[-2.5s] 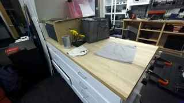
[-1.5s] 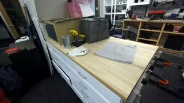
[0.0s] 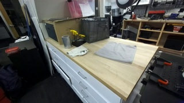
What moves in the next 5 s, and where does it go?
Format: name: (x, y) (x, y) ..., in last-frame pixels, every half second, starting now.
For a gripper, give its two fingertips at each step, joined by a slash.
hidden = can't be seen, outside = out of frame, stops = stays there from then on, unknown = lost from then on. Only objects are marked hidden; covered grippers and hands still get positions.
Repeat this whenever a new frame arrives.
grey towel: (118, 52) (118, 52) (118, 52) (118, 52) (118, 52) (118, 52) (118, 52) (118, 51) (119, 50) stops
gripper: (119, 34)/(115, 38) (115, 42)/(112, 46) (113, 50)/(110, 54) (114, 54)/(110, 58) (114, 55)/(110, 59) (113, 58)/(111, 60) (113, 58)/(113, 58) (112, 52)/(112, 52) (113, 48)/(113, 48) (114, 47)/(114, 47) (117, 43)/(117, 43)

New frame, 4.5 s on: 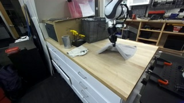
gripper: (114, 47)/(114, 47) (118, 43)/(117, 43) (121, 40)/(121, 40) (125, 39)/(124, 39) (123, 38)/(123, 38) (120, 35)/(117, 38) (123, 37)/(117, 40) (127, 44)/(119, 45) (126, 49)/(118, 49) (125, 52)/(118, 52) (127, 51)/(119, 51)

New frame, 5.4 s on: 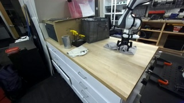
gripper: (127, 51)/(119, 50) (128, 51)/(120, 50) (125, 51)/(121, 50) (122, 50)/(121, 50) (123, 48)/(123, 48) (127, 43)/(127, 43) (129, 41)/(129, 41) (129, 40)/(129, 40) (133, 39)/(133, 39) (138, 37)/(137, 39) (131, 33)/(127, 38)

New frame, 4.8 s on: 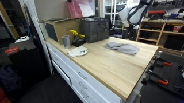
gripper: (135, 34)/(133, 38) (122, 34)/(117, 38) (114, 37)/(111, 40) (113, 40)/(110, 43) (113, 43)/(109, 45) (114, 45)/(111, 47) (111, 46)/(110, 46) (110, 42)/(109, 42) (112, 35)/(112, 36) (113, 32)/(112, 33) (113, 28)/(108, 31)

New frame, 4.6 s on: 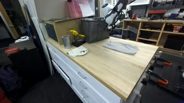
grey towel: (121, 47) (121, 47) (121, 47) (121, 47) (121, 47) (121, 48) (120, 48) (117, 49) (115, 51) (118, 54) (119, 57)
gripper: (113, 32)/(111, 33) (112, 29)/(106, 32) (110, 38)/(103, 39) (113, 44)/(106, 44) (113, 46)/(107, 46) (111, 46)/(105, 48) (109, 48)/(107, 49) (107, 49)/(106, 49) (106, 54)/(106, 54) (118, 54)/(118, 54) (125, 45)/(128, 45)

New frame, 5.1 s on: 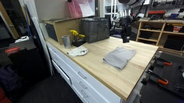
gripper: (124, 43)/(127, 43) (127, 38)/(127, 37) (126, 42)/(123, 42) (128, 44)/(124, 44) (128, 45)/(123, 45) (127, 44)/(123, 45) (131, 48)/(126, 49) (132, 50)/(127, 50) (130, 51)/(125, 51) (129, 52)/(127, 52) (128, 49)/(128, 49)

